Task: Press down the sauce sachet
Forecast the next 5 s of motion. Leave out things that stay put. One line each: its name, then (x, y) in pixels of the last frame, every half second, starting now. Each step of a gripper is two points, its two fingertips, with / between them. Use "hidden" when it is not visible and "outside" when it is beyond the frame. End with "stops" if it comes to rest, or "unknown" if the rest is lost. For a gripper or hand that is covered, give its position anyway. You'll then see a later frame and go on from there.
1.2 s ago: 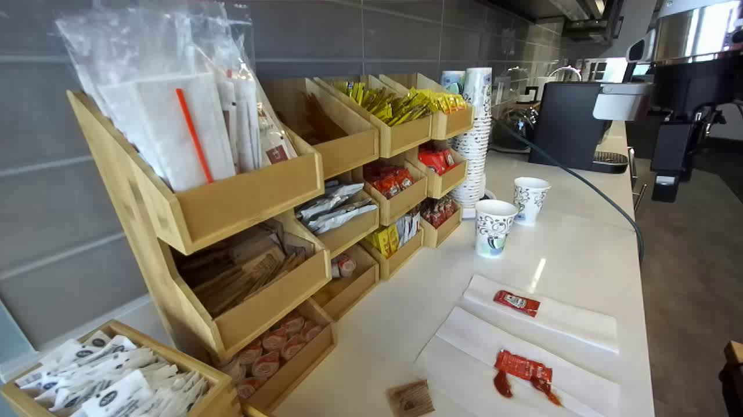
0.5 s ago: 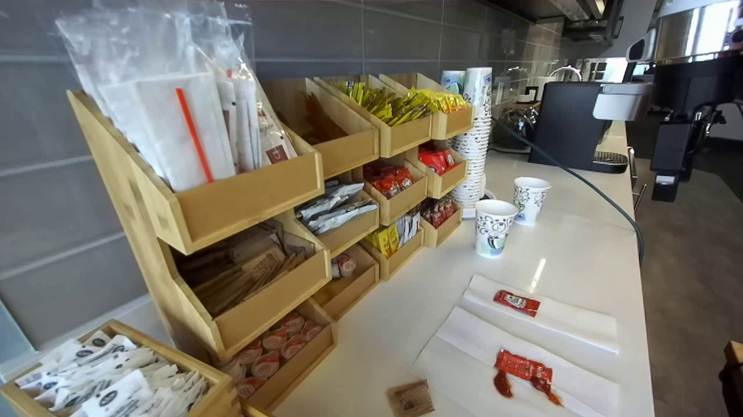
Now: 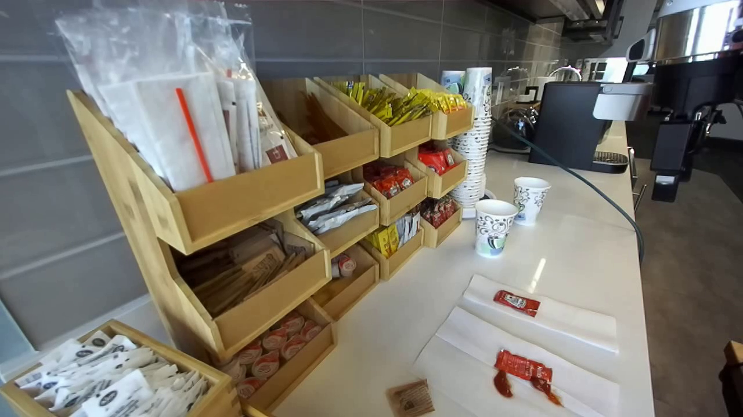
gripper: (678, 180)/(661, 198) (629, 195)/(619, 215) (562, 220)/(559, 243) (558, 225)/(557, 249) (554, 239)/(552, 264) (537, 254)/(533, 279) (525, 275)/(521, 287) (517, 289)/(517, 289) (514, 294)/(514, 294) (511, 298)/(511, 298) (511, 300)/(511, 300)

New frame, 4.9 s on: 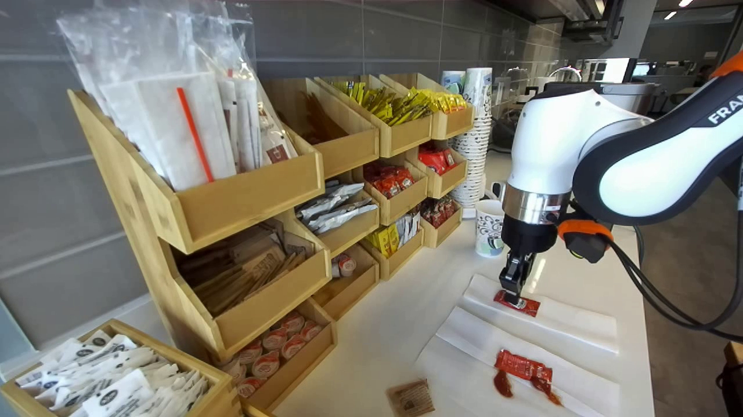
gripper: (511, 300)/(511, 300) (511, 300)/(511, 301) (511, 302)/(510, 302) (509, 299)/(509, 299) (500, 291)/(500, 292) (497, 285)/(497, 285) (498, 278)/(498, 279) (512, 261)/(504, 272) (547, 227)/(535, 249) (559, 223)/(554, 246) (561, 224)/(558, 247)

